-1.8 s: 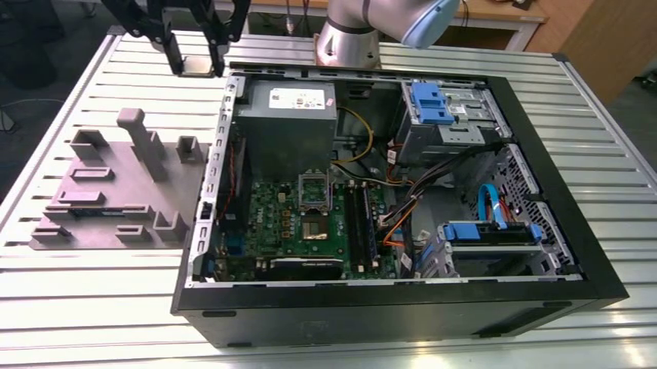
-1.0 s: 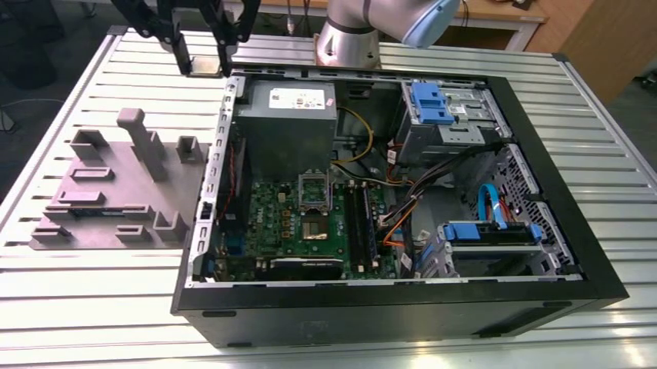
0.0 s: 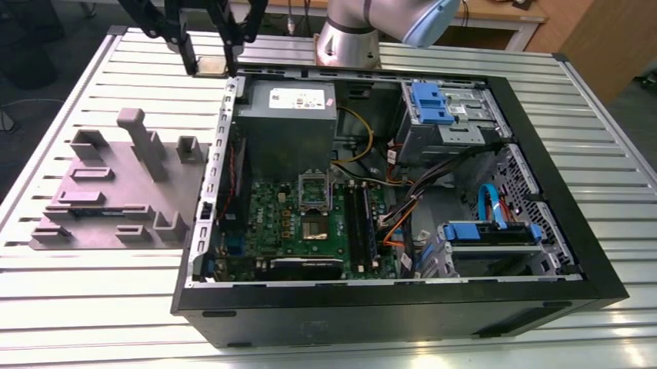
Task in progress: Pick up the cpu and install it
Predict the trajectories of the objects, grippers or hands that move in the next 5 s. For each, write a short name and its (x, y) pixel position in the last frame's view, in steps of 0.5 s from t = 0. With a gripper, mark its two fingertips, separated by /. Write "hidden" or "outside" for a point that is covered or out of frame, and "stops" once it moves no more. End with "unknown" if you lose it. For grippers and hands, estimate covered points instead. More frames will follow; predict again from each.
square silver CPU: (211, 65) (217, 65) (222, 65) (227, 65) (234, 66) (242, 67) (249, 67) (255, 68) (258, 71) (261, 74) (263, 75)
gripper: (233, 78)/(198, 78) (238, 78)/(204, 78) (243, 78)/(208, 78) (247, 78)/(213, 78) (255, 79)/(221, 78) (262, 79)/(228, 78) (269, 79)/(235, 78) (276, 79)/(242, 79) (278, 83)/(244, 83) (280, 85)/(246, 84) (284, 86)/(249, 85)

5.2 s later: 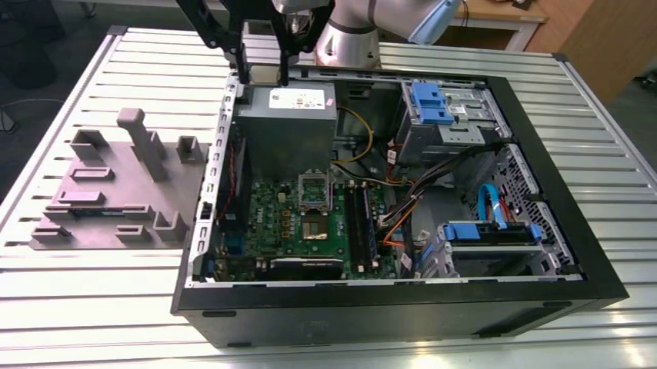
square silver CPU: (264, 75) (272, 76) (284, 79) (287, 88) (295, 93) (305, 96) (316, 99) (326, 101) (335, 104) stops
gripper: (284, 86)/(250, 85) (290, 86)/(255, 86) (305, 88)/(271, 88) (308, 96)/(273, 96) (318, 105)/(283, 104) (338, 109)/(304, 109) (353, 111)/(319, 111) stops

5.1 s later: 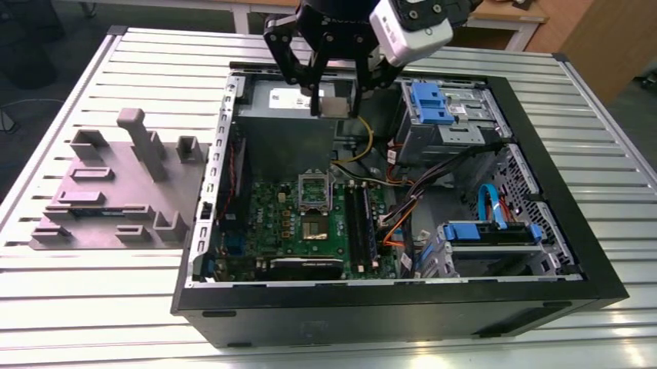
square silver CPU: (335, 107) (334, 109) (334, 112) (334, 115) (333, 117) (333, 119) (333, 120) (333, 122) (333, 124) stops
gripper: (352, 115)/(319, 115) (352, 117)/(319, 116) (352, 118)/(319, 118) (352, 122)/(319, 122) (351, 124)/(319, 124) (351, 126)/(319, 126) (351, 128)/(319, 128) (351, 130)/(319, 130) stops

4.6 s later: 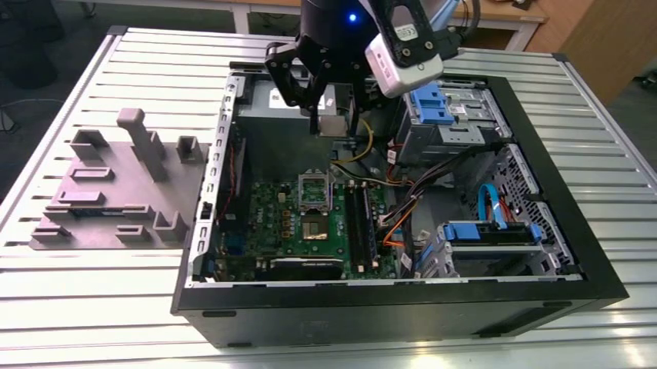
square silver CPU: (333, 126) (332, 127) (332, 129) (332, 132) (332, 134) (332, 137) (331, 139) (331, 142) (331, 144) stops
gripper: (351, 133)/(319, 133) (351, 135)/(318, 135) (351, 136)/(318, 136) (351, 138)/(319, 138) (351, 141)/(318, 141) (350, 144)/(318, 144) (350, 147)/(318, 146) (349, 149)/(318, 149) (349, 151)/(318, 151) stops

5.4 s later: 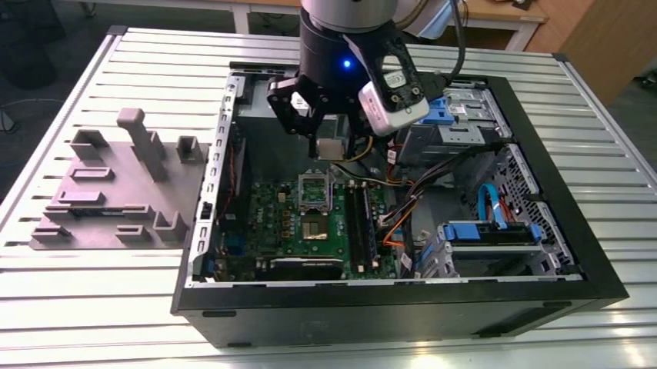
square silver CPU: (330, 149) (330, 151) (329, 152) (329, 154) (329, 155) (329, 156) (328, 158) (328, 160) stops
gripper: (348, 156)/(318, 156) (348, 157)/(318, 157) (348, 159)/(318, 159) (348, 160)/(318, 160) (347, 162)/(317, 162) (347, 163)/(317, 164) (347, 165)/(317, 165) (347, 166)/(317, 166) stops

